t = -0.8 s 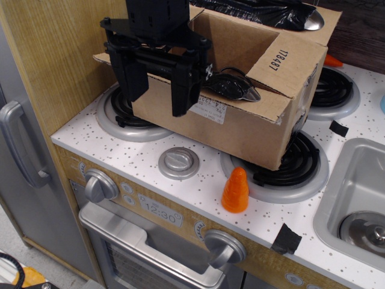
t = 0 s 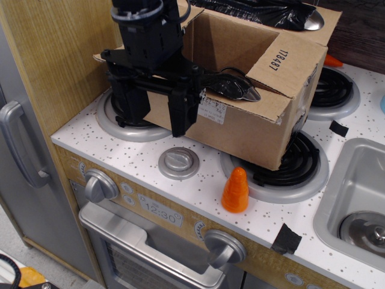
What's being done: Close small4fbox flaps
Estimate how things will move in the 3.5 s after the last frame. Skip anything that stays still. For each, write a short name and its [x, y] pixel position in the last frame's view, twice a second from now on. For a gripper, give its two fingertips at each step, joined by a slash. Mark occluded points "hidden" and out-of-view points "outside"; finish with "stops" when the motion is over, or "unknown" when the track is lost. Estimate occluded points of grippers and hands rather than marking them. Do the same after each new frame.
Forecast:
cardboard box: [224, 84] [223, 84] [223, 82] [225, 77] [229, 73] [224, 79] [223, 82] [222, 84]
black robot gripper: [142, 117]/[181, 133] [150, 89]/[184, 109] [162, 59]/[193, 82] [179, 31]/[207, 55] [189, 17]/[214, 40] [198, 11]/[222, 34] [202, 22]/[225, 44] [203, 31]/[226, 53]

